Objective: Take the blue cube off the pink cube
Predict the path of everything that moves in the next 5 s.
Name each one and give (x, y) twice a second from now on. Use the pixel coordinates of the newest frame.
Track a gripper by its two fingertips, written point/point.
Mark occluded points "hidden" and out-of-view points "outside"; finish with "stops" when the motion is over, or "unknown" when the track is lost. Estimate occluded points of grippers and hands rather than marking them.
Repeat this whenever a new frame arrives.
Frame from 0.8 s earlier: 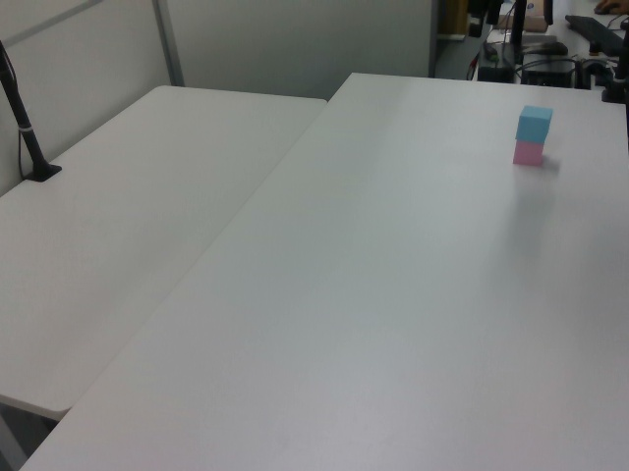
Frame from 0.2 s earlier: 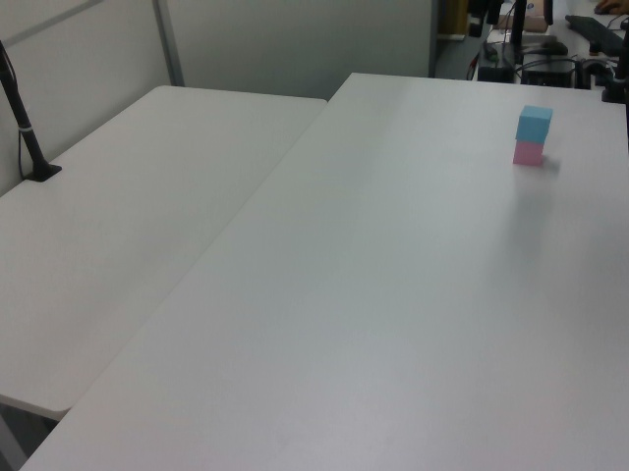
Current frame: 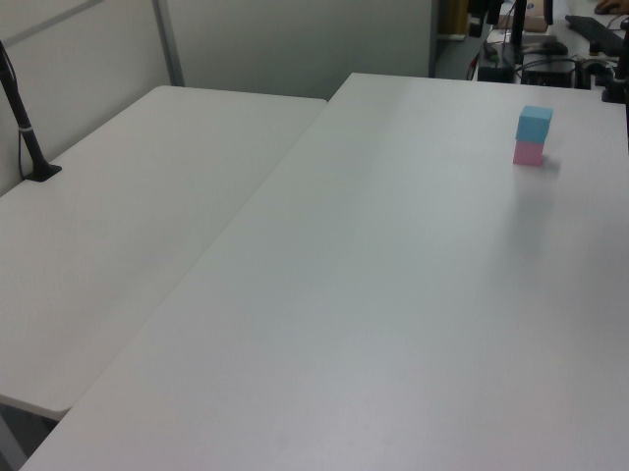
blue cube: (534, 125) (534, 125) (534, 125) (534, 125) (534, 125) (534, 125) (533, 125) (527, 124) (520, 126) (502, 179) (489, 203)
gripper: (491, 25)/(475, 37) (495, 24)/(478, 37) (515, 31)/(507, 50) (535, 67)/(527, 86) (538, 89)/(526, 110) (537, 107)/(524, 127) (534, 116)/(526, 129) (529, 106)/(522, 119) (518, 120)/(512, 134) (501, 169)/(494, 185) (487, 192)/(480, 208)

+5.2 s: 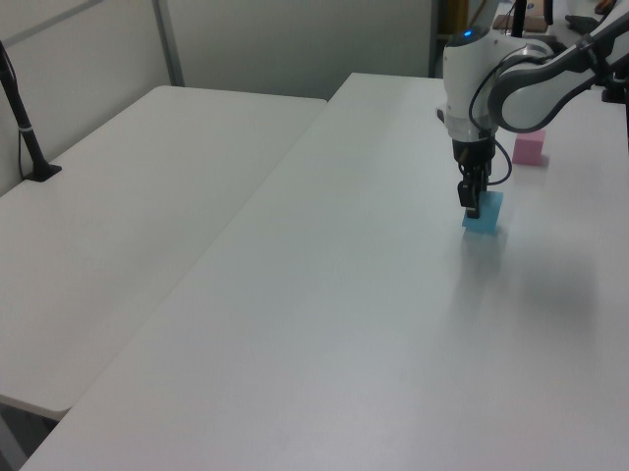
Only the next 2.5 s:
gripper: (481, 201)/(474, 217) (481, 203)/(470, 225) (472, 160)/(453, 184) (495, 50)/(467, 70) (527, 9)/(497, 22) (517, 9)/(499, 24)

